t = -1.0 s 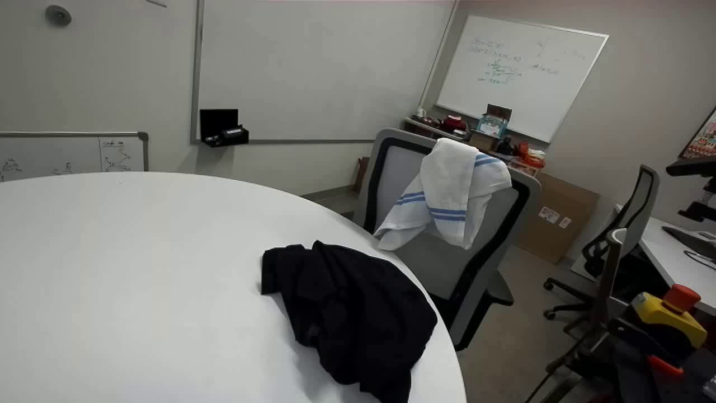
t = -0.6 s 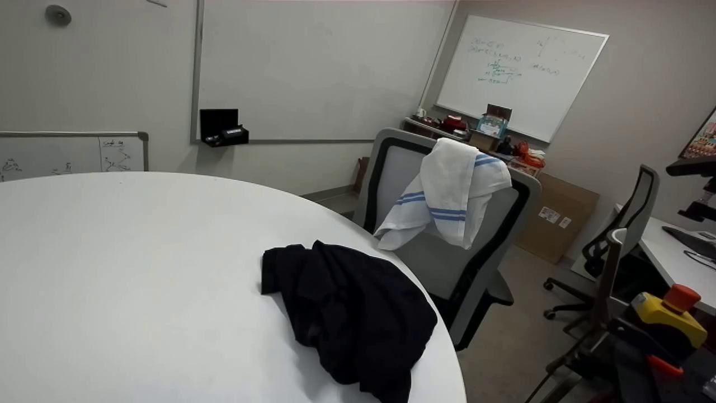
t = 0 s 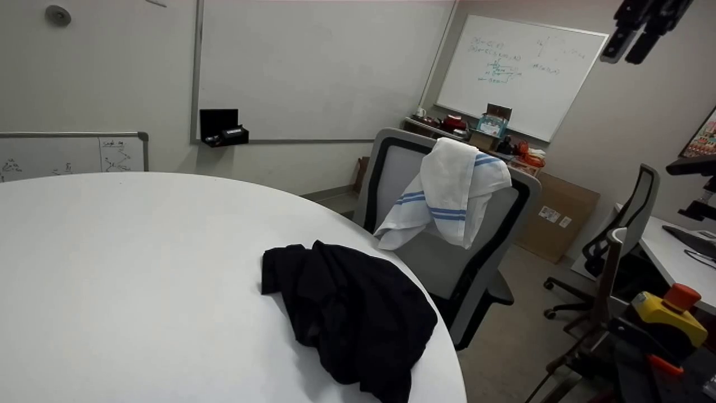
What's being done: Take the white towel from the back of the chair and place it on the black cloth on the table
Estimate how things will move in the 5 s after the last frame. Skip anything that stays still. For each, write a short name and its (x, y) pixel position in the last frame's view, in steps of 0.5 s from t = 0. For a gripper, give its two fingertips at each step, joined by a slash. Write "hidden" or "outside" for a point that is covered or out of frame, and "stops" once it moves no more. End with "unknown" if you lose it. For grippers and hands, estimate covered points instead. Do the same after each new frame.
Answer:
white towel with blue stripes: (446, 194) (446, 194) (446, 194) (446, 194) (446, 194) (448, 189) (449, 184) (478, 150) (508, 119) (487, 171) (435, 187)
black robot gripper: (606, 60)/(632, 62) (536, 87)/(571, 89) (484, 116)/(520, 118) (470, 136)/(500, 134) (455, 155)/(480, 151) (458, 148)/(475, 145) (464, 137)/(472, 136) (509, 86)/(515, 85) (559, 35)/(566, 34) (551, 82)/(560, 81) (494, 113)/(504, 112)

